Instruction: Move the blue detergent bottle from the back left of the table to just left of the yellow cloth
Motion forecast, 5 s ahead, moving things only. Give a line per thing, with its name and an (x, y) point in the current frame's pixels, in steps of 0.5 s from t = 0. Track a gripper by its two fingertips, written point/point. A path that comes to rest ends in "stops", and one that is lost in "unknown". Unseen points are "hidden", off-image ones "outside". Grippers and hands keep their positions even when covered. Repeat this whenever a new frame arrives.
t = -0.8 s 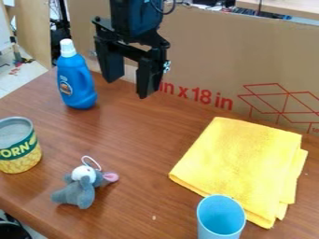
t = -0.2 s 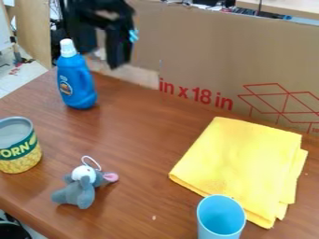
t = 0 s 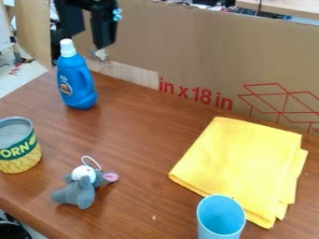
blue detergent bottle: (76, 78) (76, 78) (76, 78) (77, 78) (78, 78) (92, 81) (115, 86) (138, 91) (146, 99) (151, 107) (154, 109)
black robot gripper: (75, 35)/(101, 48) (56, 14)/(80, 23) (58, 36)/(78, 42) (59, 43)/(76, 48) (59, 49)/(73, 54) (75, 55)/(88, 58) (99, 59)/(114, 63) (124, 63)/(140, 67) (133, 72)/(149, 77) (137, 81)/(154, 85) (132, 84)/(158, 89)

